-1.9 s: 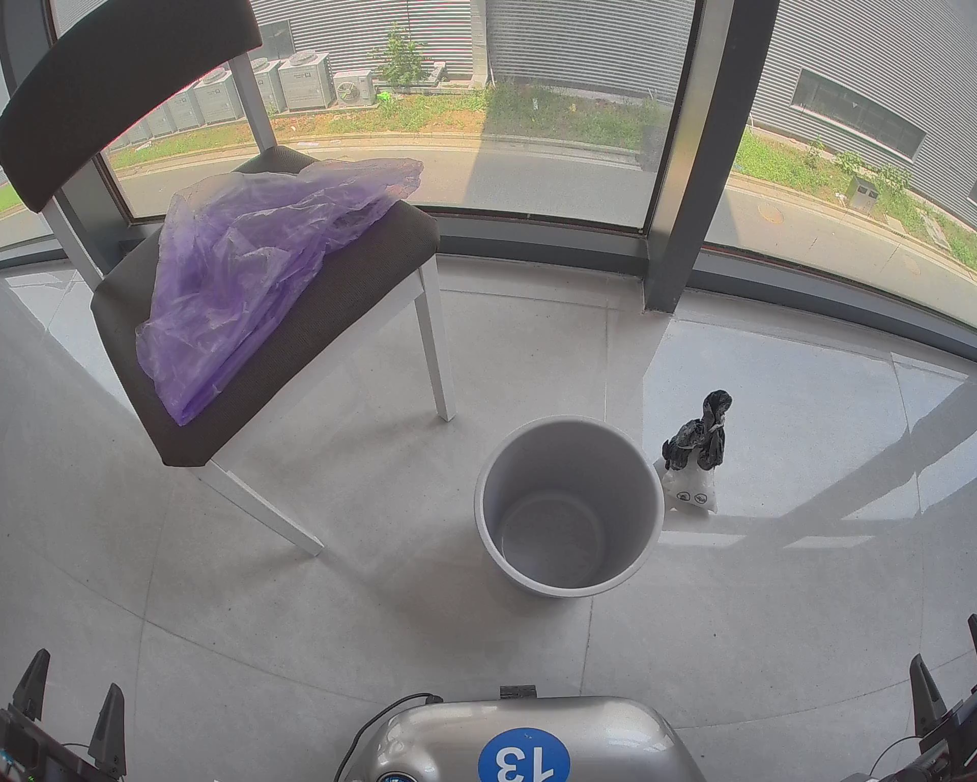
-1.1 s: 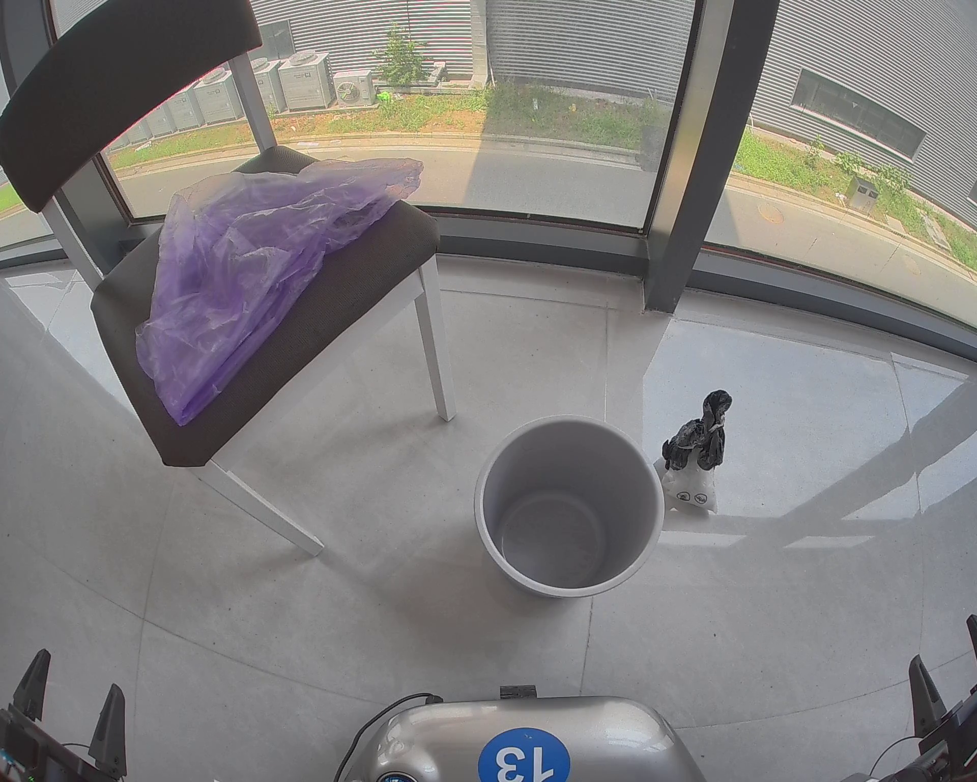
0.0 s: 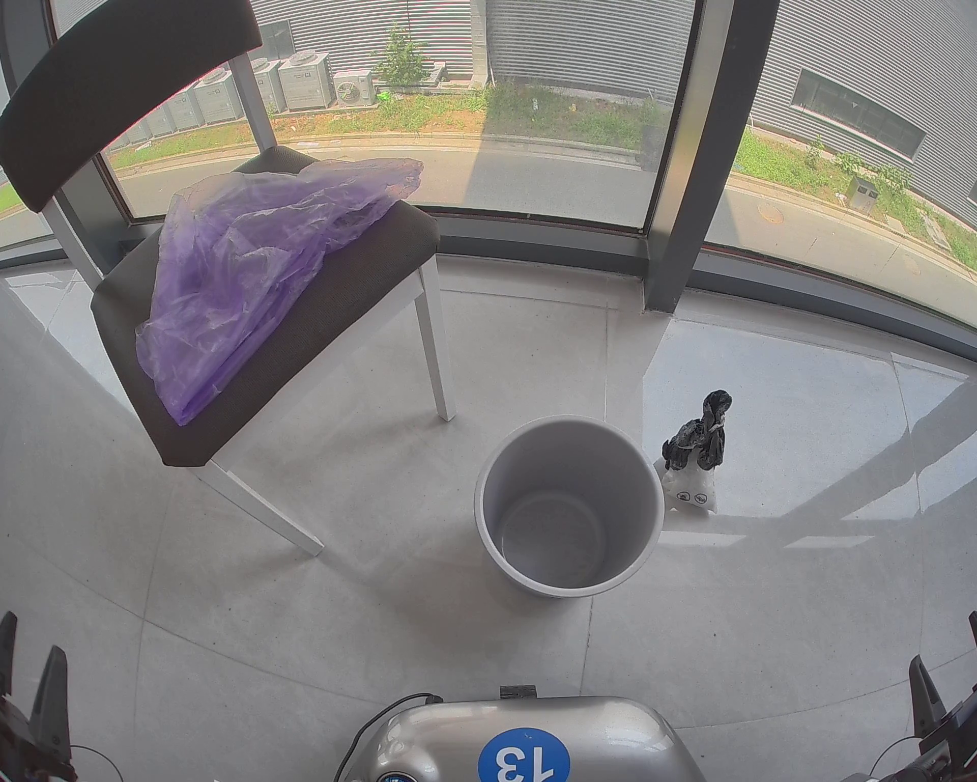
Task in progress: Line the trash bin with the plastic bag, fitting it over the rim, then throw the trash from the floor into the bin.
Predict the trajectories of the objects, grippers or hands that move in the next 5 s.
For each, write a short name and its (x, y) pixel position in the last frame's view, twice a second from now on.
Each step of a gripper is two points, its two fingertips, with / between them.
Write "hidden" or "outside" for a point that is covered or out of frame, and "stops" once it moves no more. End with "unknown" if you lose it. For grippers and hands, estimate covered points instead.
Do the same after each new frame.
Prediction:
purple plastic bag: (252, 264) (252, 264) (252, 264) (251, 261) (250, 257) (249, 254) (243, 249) (243, 249) (247, 246) (244, 235) (243, 234)
robot's left gripper: (10, 610)/(61, 649) outside/(54, 454) (125, 317)/(207, 353) (159, 339)/(233, 373) (129, 338)/(197, 366) (107, 338)/(174, 365) (84, 328)/(152, 360) (89, 333)/(157, 364) (97, 335)/(165, 364) (79, 313)/(149, 335) (90, 321)/(134, 333)
robot's right gripper: (919, 658)/(973, 617) (953, 628)/outside (962, 586)/outside (954, 567)/outside (942, 580)/(975, 566) (933, 598)/(967, 581) (923, 624)/(957, 599) (919, 642)/(953, 613) (918, 649)/(951, 620) (918, 658)/(949, 624) (917, 661)/(948, 627)

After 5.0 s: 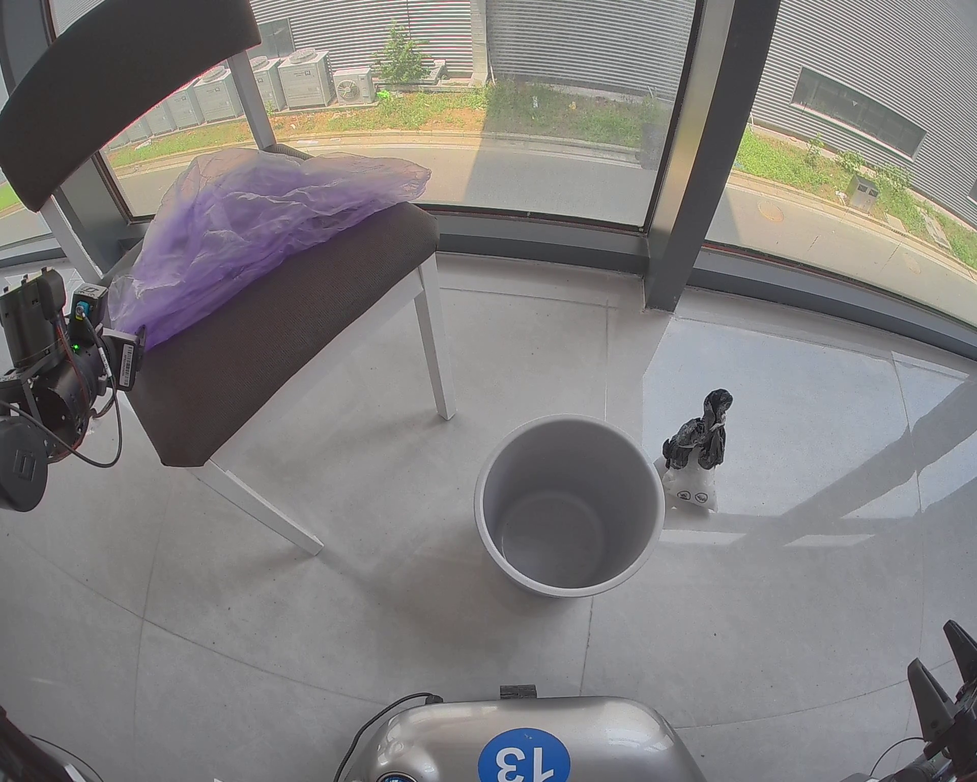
purple plastic bag: (243, 234) (238, 235) (237, 231) (295, 200) (353, 168) (403, 158) (415, 229) (376, 269) (397, 263) (425, 225) (429, 214)
robot's left gripper: (90, 321)/(134, 333) (111, 334)/(115, 335) (97, 302)/(101, 302) (111, 174)/(115, 173) (193, 42)/(199, 40) (243, 36)/(248, 34) (264, 14)/(270, 13) outside outside outside outside
robot's right gripper: (917, 661)/(948, 627) (914, 663)/(944, 630) outside (974, 372)/outside (950, 365)/(958, 382) (911, 369)/(919, 382) (838, 408)/(857, 424) (698, 460)/(742, 466) (539, 496)/(625, 493) (548, 399)/(630, 425) (567, 355)/(642, 390)

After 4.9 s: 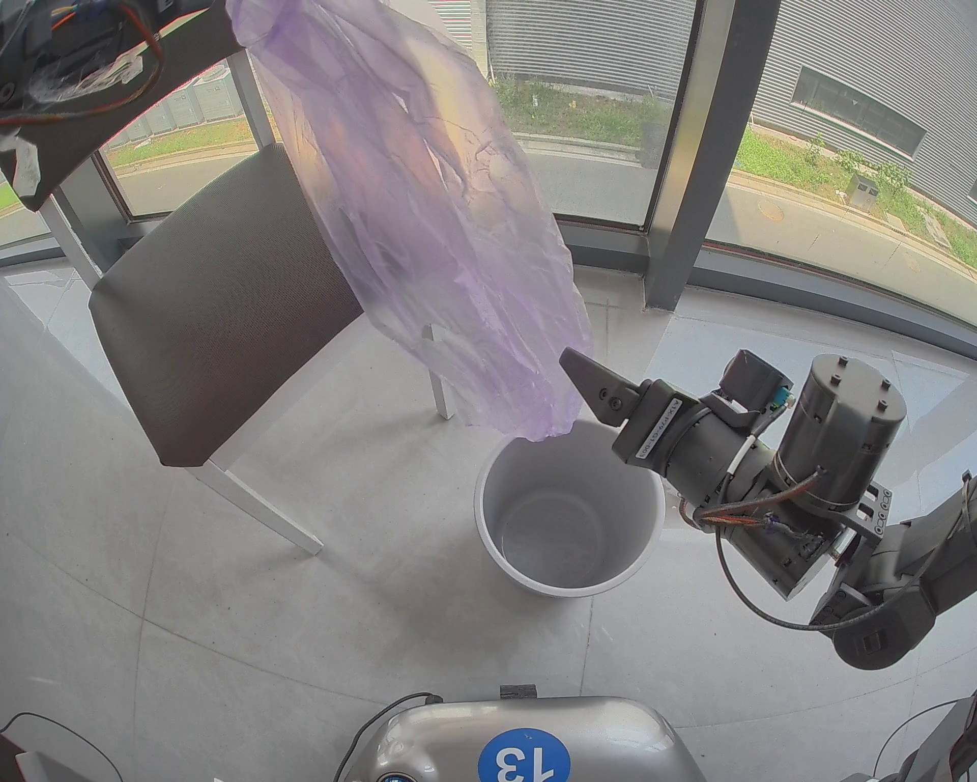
purple plastic bag: (429, 211) (427, 229) (424, 238) (418, 242) (408, 249) (399, 257) (395, 257) (378, 251) (383, 240) (392, 234) (389, 308)
robot's left gripper: outside outside outside outside outside outside outside outside outside outside (217, 145)/(222, 145)
robot's right gripper: (568, 353)/(643, 389) (558, 379)/(634, 409) (551, 418)/(626, 441) (527, 415)/(603, 438) (511, 433)/(588, 452) (514, 457)/(591, 472) (518, 472)/(595, 485) (519, 487)/(595, 496) (531, 486)/(586, 492) (566, 466)/(569, 467) (644, 421)/(648, 422)

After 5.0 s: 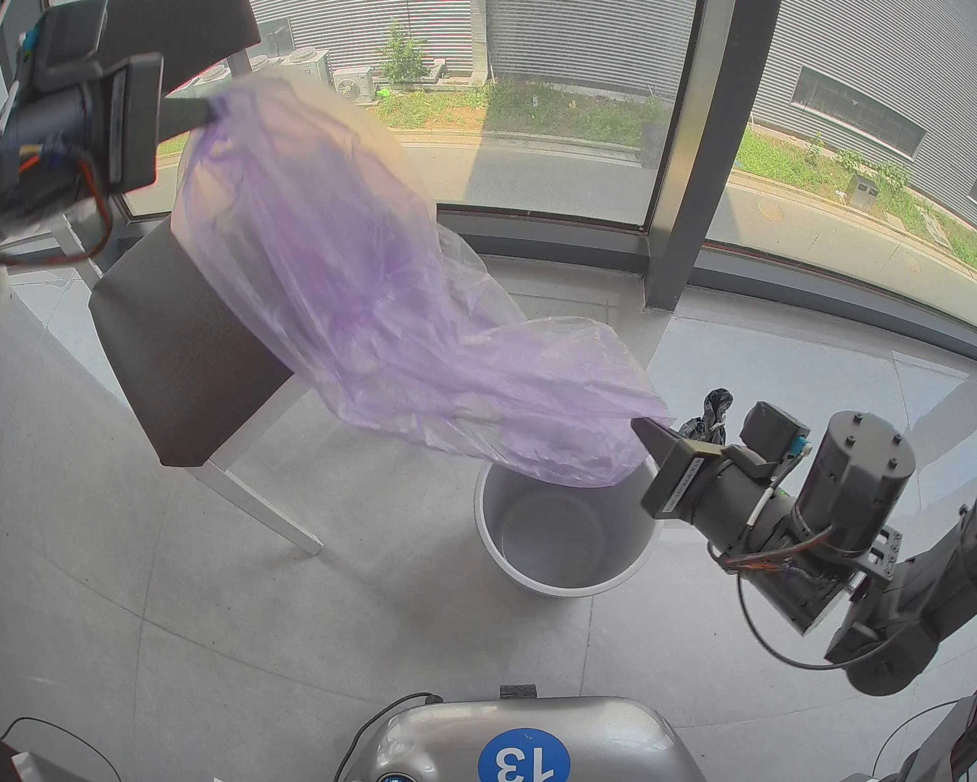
purple plastic bag: (389, 308) (455, 410) (516, 495) (562, 510) (591, 519) (597, 527) (588, 518) (590, 529) (591, 541) (584, 556) (578, 566)
robot's left gripper: (217, 145)/(222, 145) (186, 330)/(190, 333) (265, 390)/(269, 393) (421, 420)/(427, 423) (517, 425)/(523, 428) (524, 463)/(529, 465) (518, 460)/(523, 462) (508, 466)/(512, 468) (494, 457)/(498, 458) (421, 504)/(425, 505) (390, 548)/(394, 549)
robot's right gripper: (644, 421)/(648, 422) (743, 490)/(746, 490) (808, 468)/(811, 468) (782, 501)/(785, 499) (730, 463)/(733, 462) (707, 469)/(710, 468) (695, 475)/(698, 474) (711, 493)/(714, 492) (730, 497)/(733, 497) (771, 539)/(774, 538) (786, 565)/(789, 563)

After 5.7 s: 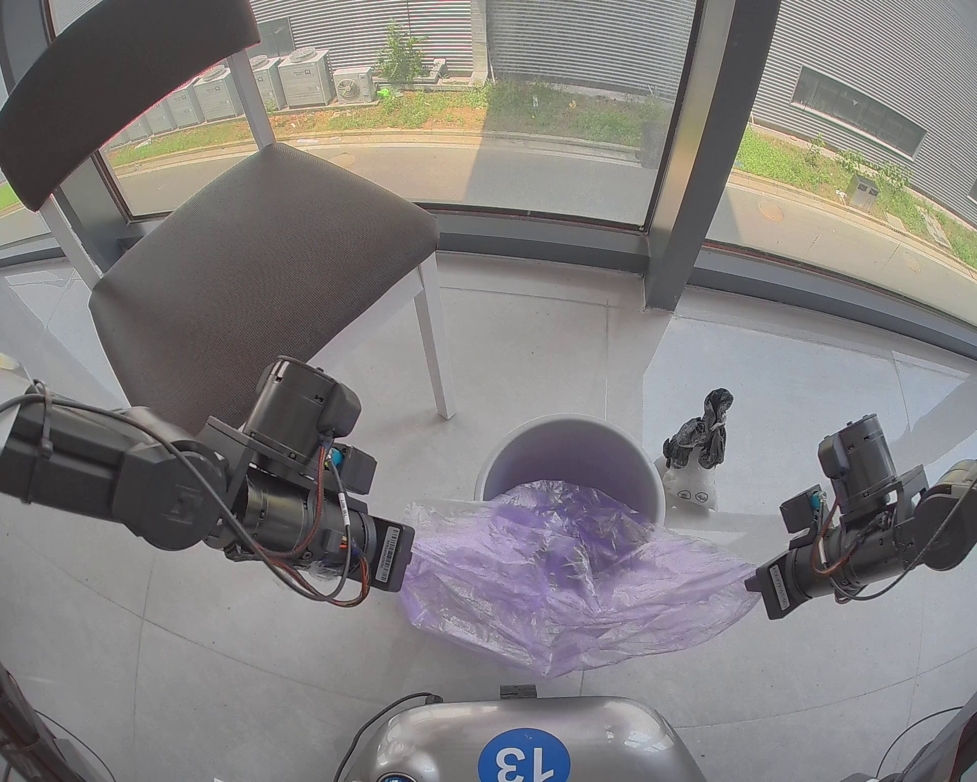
purple plastic bag: (571, 580) (575, 549) stops
robot's left gripper: (407, 559)/(412, 560) (433, 500)/(437, 501) (411, 542)/(415, 543) (405, 588)/(409, 589) (425, 538)/(429, 538) (422, 517)/(425, 517) (428, 508)/(432, 508) (432, 503)/(435, 503) (433, 514)/(437, 514) (405, 513)/(463, 514) (380, 507)/(451, 520)
robot's right gripper: (746, 583)/(749, 582) (727, 501)/(730, 500) (749, 525)/(752, 524) (770, 571)/(773, 570) (743, 518)/(746, 518) (748, 525)/(750, 525) (731, 551)/(741, 550) (723, 557)/(780, 537) (720, 500)/(782, 465) (570, 541)/(642, 485) (545, 579)/(606, 519)

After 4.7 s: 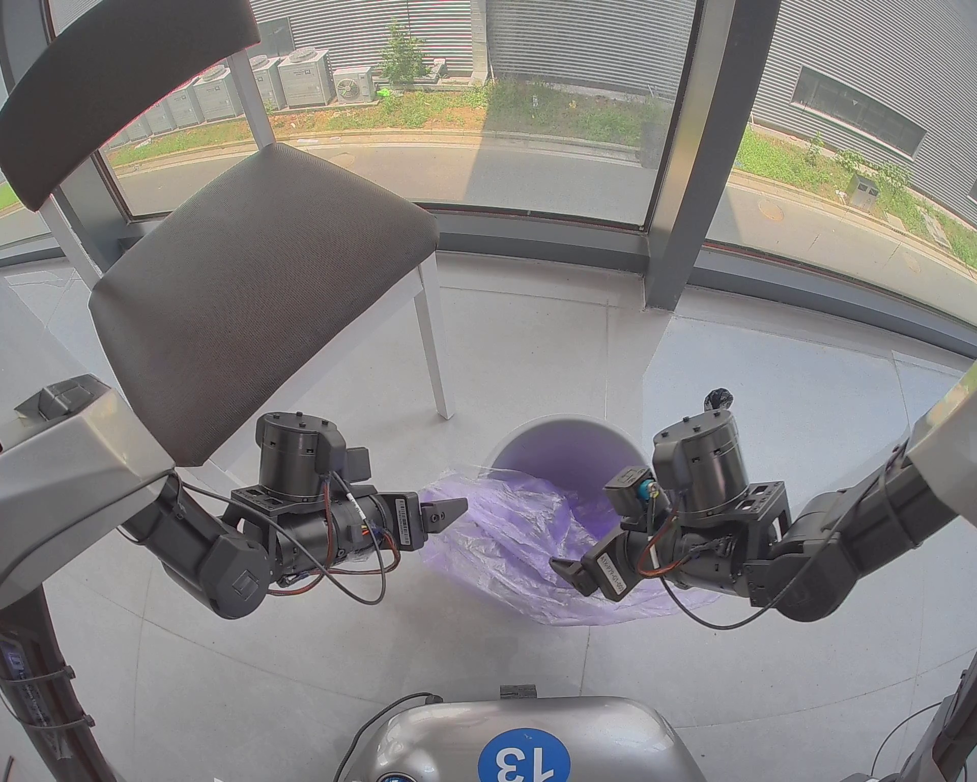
purple plastic bag: (579, 551) (577, 551) (577, 551) (577, 551) (578, 546) (580, 531) (585, 515) (593, 501) (597, 497) (592, 498) (583, 499)
robot's left gripper: (394, 507)/(464, 511) (378, 506)/(448, 519) (377, 504)/(447, 517) (377, 504)/(448, 517) (376, 503)/(446, 516) (377, 504)/(447, 517) (377, 505)/(447, 518) (373, 501)/(443, 513) stops
robot's right gripper: (553, 563)/(619, 505) (537, 573)/(598, 515) (523, 568)/(585, 513) (525, 578)/(586, 522) (538, 555)/(596, 506) (585, 496)/(589, 493) (598, 430)/(602, 428) (595, 402)/(598, 400) (598, 391)/(602, 389) (570, 399)/(625, 375) (555, 434)/(623, 397)

